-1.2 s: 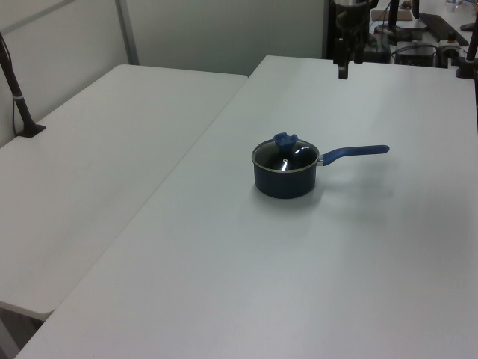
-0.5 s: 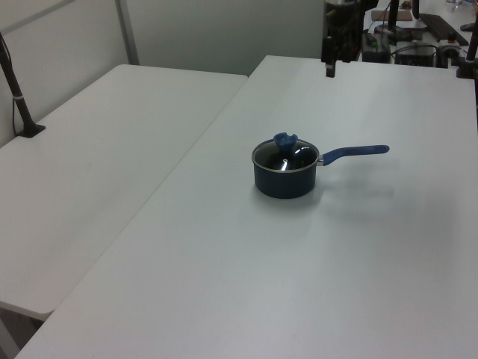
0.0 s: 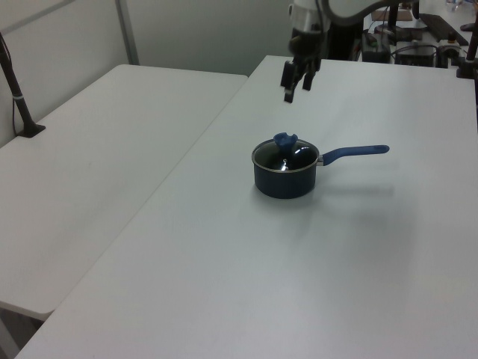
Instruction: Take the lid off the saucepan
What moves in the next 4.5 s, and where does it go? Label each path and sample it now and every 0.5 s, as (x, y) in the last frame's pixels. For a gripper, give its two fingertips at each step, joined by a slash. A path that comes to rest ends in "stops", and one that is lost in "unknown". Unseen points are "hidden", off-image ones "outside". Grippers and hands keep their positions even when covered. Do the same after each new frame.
glass lid with blue knob: (285, 153) (285, 153) (285, 153) (289, 145) (315, 150) (345, 185) (359, 213) (350, 223) stops
gripper: (306, 92)/(289, 103) (293, 126)/(278, 140) (290, 137)/(280, 150) (289, 131)/(281, 142) (309, 123)/(305, 134) (352, 168)/(355, 182) (356, 195)/(359, 211) (351, 205)/(351, 222) (342, 179)/(337, 203) (347, 86)/(335, 102)

